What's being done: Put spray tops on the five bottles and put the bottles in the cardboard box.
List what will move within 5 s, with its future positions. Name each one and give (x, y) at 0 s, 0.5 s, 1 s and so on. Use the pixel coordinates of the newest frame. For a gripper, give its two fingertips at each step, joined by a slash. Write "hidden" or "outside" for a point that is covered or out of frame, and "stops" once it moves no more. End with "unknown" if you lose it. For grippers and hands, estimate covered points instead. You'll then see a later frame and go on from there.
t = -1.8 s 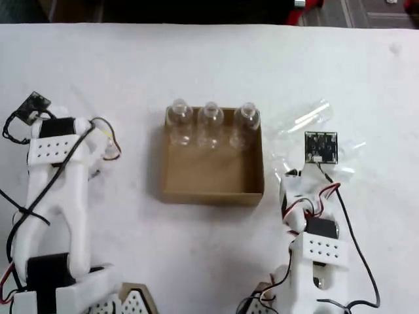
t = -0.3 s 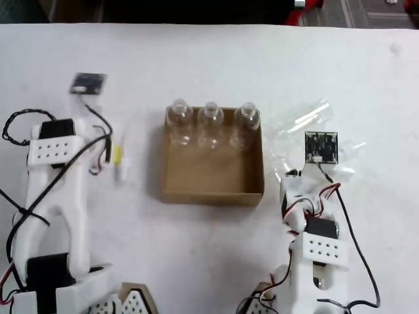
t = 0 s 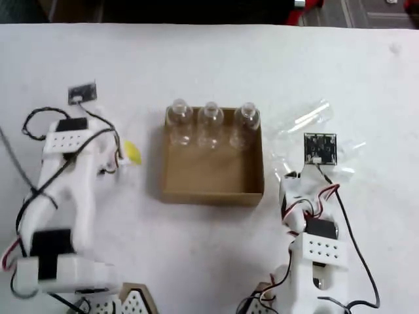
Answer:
white spray top with tube: (124, 164) (120, 167) (118, 162) (103, 166) (93, 174) (91, 186) (88, 198) (92, 199) stops
left gripper: (139, 164)/(113, 171) (141, 170)/(110, 177) (128, 167)/(113, 170) (112, 167)/(99, 173) (101, 171)/(89, 181) (99, 184)/(87, 196) (97, 197)/(85, 211) (115, 161)/(84, 213) (136, 148)/(70, 202) (79, 220)/(43, 226) (64, 220)/(42, 223)

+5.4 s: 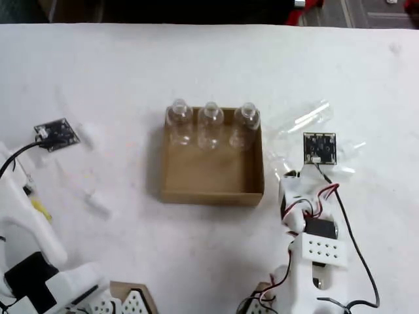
white spray top with tube: (92, 199) (92, 199) (92, 199) (92, 199) (92, 199) (94, 200) (102, 188) (119, 157) (112, 122) (130, 81) (160, 56)
left gripper: (51, 219)/(41, 221) (66, 223)/(61, 211) (81, 227)/(81, 200) (91, 226)/(93, 197) (95, 223)/(98, 199) (99, 218)/(101, 201) (108, 202)/(107, 190) (123, 173)/(117, 160) (123, 124)/(107, 116) (147, 68)/(123, 68) (176, 43)/(152, 44)

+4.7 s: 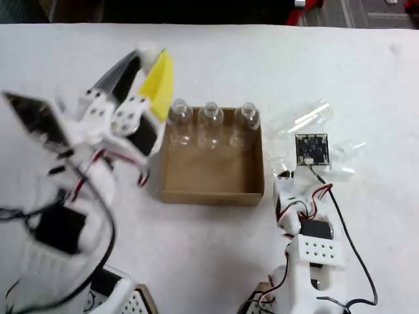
white spray top with tube: (148, 64) (168, 51) (165, 47) (160, 42) (162, 43) (163, 44) (170, 55) (172, 79) (175, 88) (182, 95) (182, 97)
left gripper: (166, 48)/(139, 50) (183, 39)/(161, 41) (179, 36)/(159, 38) (174, 31)/(153, 34) (175, 32)/(155, 35) (176, 34)/(156, 36) (183, 45)/(164, 47) (183, 68)/(165, 69) (187, 76)/(169, 77) (194, 84)/(176, 84) (192, 88)/(176, 87)
right gripper: (285, 172)/(294, 172) (297, 170)/(306, 170) stops

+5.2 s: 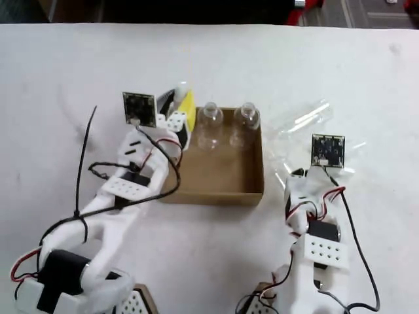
clear plastic bottle: (287, 179) (287, 179) (287, 179) (287, 179) (287, 179) (287, 179) (287, 179) (287, 179) (287, 179) (287, 179) (297, 187)
left gripper: (191, 90)/(175, 90) (201, 97)/(175, 96) (199, 84)/(167, 83) (166, 109)/(134, 111) (133, 133)/(101, 138) (128, 136)/(101, 139) (131, 139)/(107, 141) (133, 140)/(110, 142) stops
right gripper: (299, 169)/(308, 170) (299, 169)/(308, 170) (299, 169)/(308, 170) (300, 168)/(309, 169) (301, 166)/(311, 167) (306, 165)/(316, 166) (304, 166)/(313, 168) (297, 167)/(309, 167) (287, 166)/(306, 162) (282, 168)/(306, 162) (302, 174)/(324, 172)

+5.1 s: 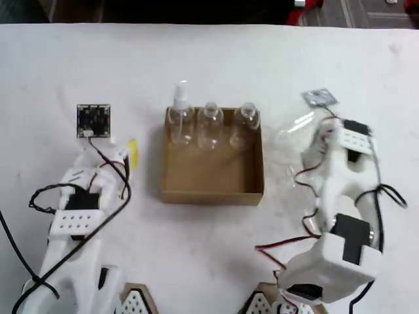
clear plastic bottle: (300, 188) (301, 190) (300, 188) (298, 186) (299, 184) (299, 183) (302, 178) hidden (236, 145) (208, 148) (202, 151)
right gripper: (307, 175)/(329, 174) (302, 173)/(326, 168) (296, 178)/(318, 167) (289, 182)/(310, 168) (289, 182)/(305, 170) (290, 180)/(303, 170) (287, 165)/(301, 156) (266, 139)/(280, 129) (216, 119)/(232, 109) (203, 115)/(217, 107) (200, 123)/(214, 116)

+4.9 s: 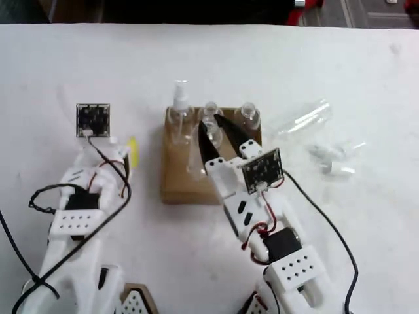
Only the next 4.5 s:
clear plastic bottle: (203, 150) (200, 157) (194, 163) (196, 166) (200, 167) (203, 169) stops
right gripper: (201, 121)/(215, 114) (196, 130)/(209, 123) (187, 141)/(198, 133) (185, 146)/(201, 136) (186, 150)/(207, 136) (186, 154)/(211, 137) (183, 157)/(208, 139) stops

